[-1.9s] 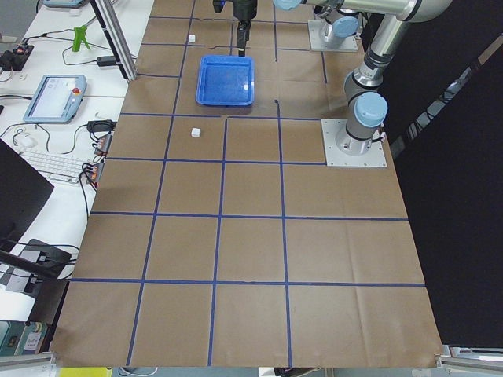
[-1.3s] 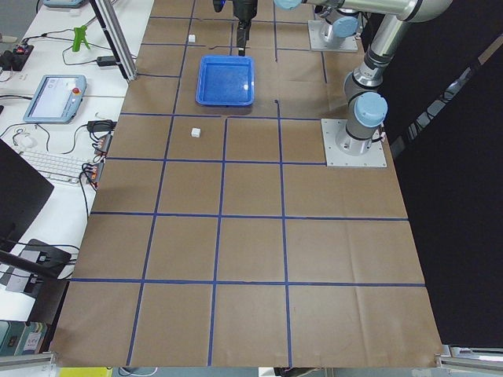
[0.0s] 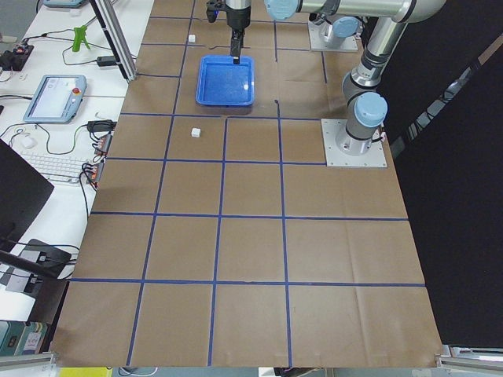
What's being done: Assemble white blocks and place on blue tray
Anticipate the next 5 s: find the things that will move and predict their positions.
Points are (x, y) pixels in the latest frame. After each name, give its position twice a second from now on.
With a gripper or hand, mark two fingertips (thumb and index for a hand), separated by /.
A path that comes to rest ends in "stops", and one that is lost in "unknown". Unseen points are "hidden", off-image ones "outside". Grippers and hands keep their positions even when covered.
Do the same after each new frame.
small white block: (196, 133) (196, 133) (196, 133) (196, 133) (196, 131) (196, 125) (206, 105) (222, 77) (226, 77) (228, 80) (230, 82)
person's hand: outside (5, 20)/(3, 6) (18, 19)/(26, 5) (23, 20)/(34, 8) (27, 20)/(41, 12) (30, 20)/(43, 14) (26, 29)/(36, 25) (18, 44)/(23, 41) stops
robot's left gripper: (236, 66)/(239, 51) (208, 97)/(210, 81) (192, 124)/(195, 109) (193, 137)/(197, 123) (194, 137)/(197, 127) (194, 133)/(196, 127) (202, 101)/(206, 97) (219, 78)/(226, 76) (230, 80)/(237, 80) (227, 84)/(234, 84) (225, 83)/(239, 83)
robot's right gripper: outside outside outside outside outside outside outside (205, 14)/(189, 14) (203, 29)/(187, 29) (203, 35)/(187, 35) (202, 37)/(189, 37)

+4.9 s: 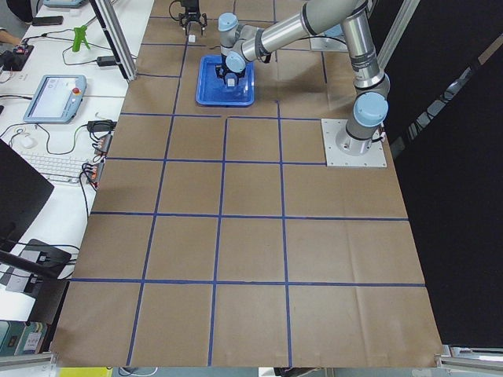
small white block: (192, 38) (193, 38) (193, 38) (193, 33) (194, 28) (207, 43) (218, 56) (223, 64) (227, 71) (230, 77) (231, 78)
robot's left gripper: (226, 84)/(238, 84) (224, 71)/(242, 70) (228, 46)/(248, 43) (241, 38)/(257, 29) (248, 50)/(252, 36) (248, 51)/(246, 37) stops
robot's right gripper: (203, 36)/(188, 36) (200, 38)/(191, 38) (197, 37)/(191, 37) (195, 32)/(189, 32) (199, 27)/(193, 27) (216, 39)/(210, 39) (224, 59)/(217, 59) (234, 70)/(227, 70) (235, 76)/(229, 76) stops

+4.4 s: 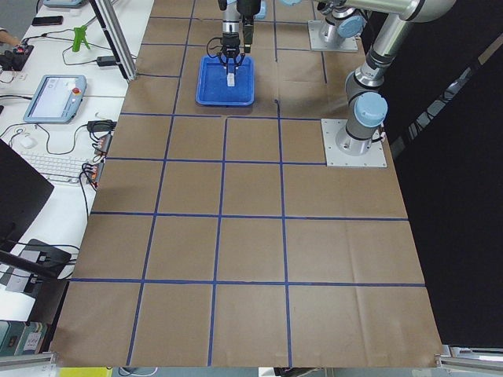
robot's right gripper: (235, 76)/(229, 76) (235, 76)/(229, 76) (236, 77)/(229, 77) (236, 77)/(230, 77) (236, 77)/(230, 77) (236, 77)/(229, 77) (238, 77)/(228, 77) (238, 69)/(221, 68) (239, 51)/(224, 49) (234, 25)/(222, 19) (235, 3)/outside

